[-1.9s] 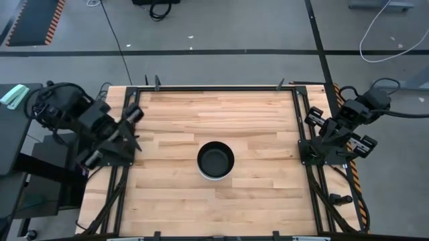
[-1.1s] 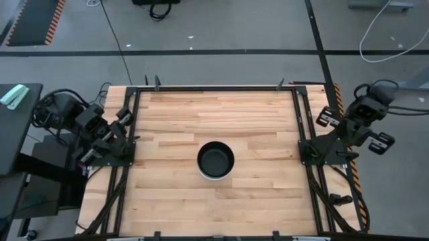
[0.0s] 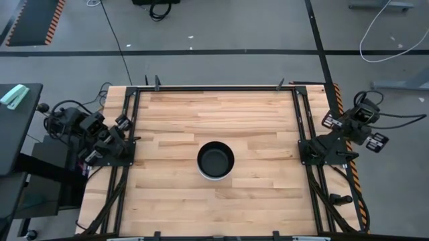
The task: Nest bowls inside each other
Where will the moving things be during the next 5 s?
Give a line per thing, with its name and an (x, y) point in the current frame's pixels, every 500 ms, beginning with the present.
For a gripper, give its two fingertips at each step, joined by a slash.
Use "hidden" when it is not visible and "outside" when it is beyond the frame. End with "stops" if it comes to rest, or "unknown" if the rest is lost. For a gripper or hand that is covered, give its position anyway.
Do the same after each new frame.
robot's left gripper: (125, 146)/(119, 151) (129, 149)/(124, 154) (127, 149)/(122, 154) (120, 148)/(116, 153) (120, 148)/(116, 153) (123, 149)/(118, 154) (128, 151)/(124, 156) (133, 154)/(128, 158) (139, 157)/(135, 161) (156, 162)/(153, 165) (161, 164)/(158, 168)
robot's right gripper: (360, 138)/(359, 137) (358, 139)/(356, 139) (354, 142)/(353, 141) (366, 140)/(365, 139) (371, 138)/(370, 138) (360, 139)/(359, 139) (358, 141)/(357, 140) (355, 143)/(355, 142) (348, 152)/(347, 152) (324, 175)/(323, 174) (310, 183)/(309, 183)

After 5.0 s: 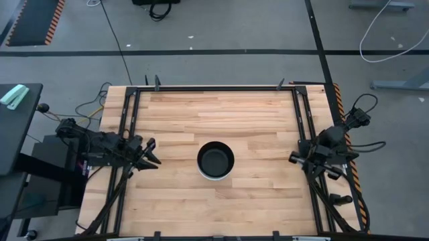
robot's right gripper: (310, 183)/(309, 183) (304, 187)/(303, 186) (302, 187)/(302, 187) (302, 187)/(302, 187) (302, 187)/(302, 187) (276, 163)/(275, 162) (268, 145)/(268, 144) (267, 137)/(267, 137) stops

